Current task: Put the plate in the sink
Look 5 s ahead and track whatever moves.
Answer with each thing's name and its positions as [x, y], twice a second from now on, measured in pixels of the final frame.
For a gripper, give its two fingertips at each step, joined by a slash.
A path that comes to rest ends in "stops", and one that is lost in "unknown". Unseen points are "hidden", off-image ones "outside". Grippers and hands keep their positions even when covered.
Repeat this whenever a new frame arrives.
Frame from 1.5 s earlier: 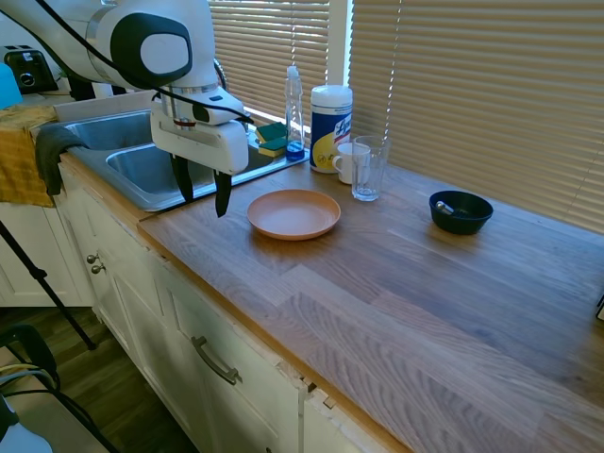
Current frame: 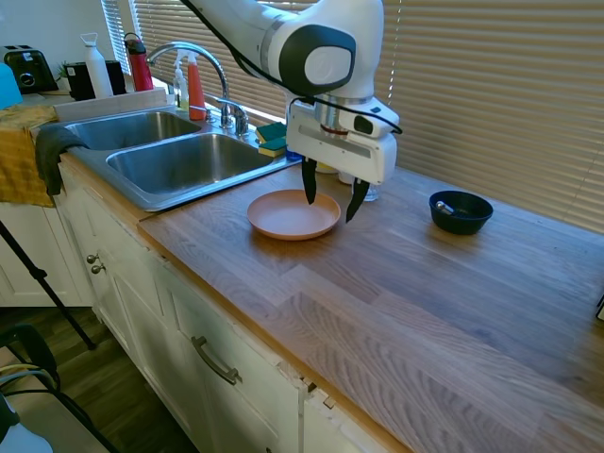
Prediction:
orange plate: [293, 214] [293, 214] [293, 214] [287, 212] [281, 210] [275, 210] [267, 197] [242, 156] [221, 143] [191, 145] [182, 159]
gripper: [350, 215]/[315, 199] [346, 233]/[311, 216] [333, 231]/[300, 212] [327, 230]/[296, 210] [319, 228]/[304, 218] [310, 223]/[308, 222] [304, 208]/[304, 208] [278, 167]/[278, 167] [253, 151]/[253, 151] [217, 142]/[217, 142] [203, 171]/[203, 171]

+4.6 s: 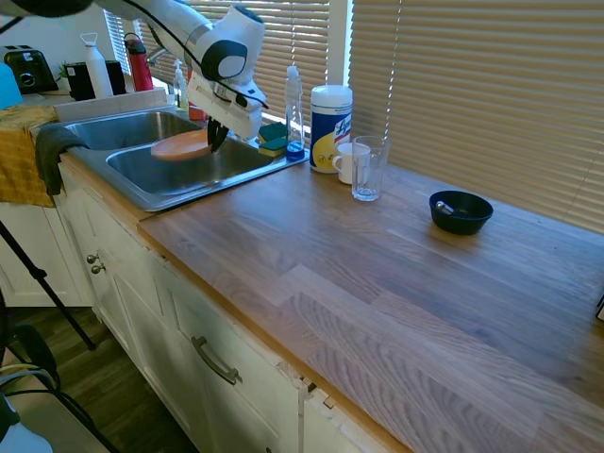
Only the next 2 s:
orange plate: [184, 145] [181, 162] [178, 179] [176, 193] hidden
gripper: [214, 146]/[214, 146] [201, 178]/[201, 178] [202, 191]/[202, 191] [199, 192]/[199, 192] [203, 192]/[196, 188]

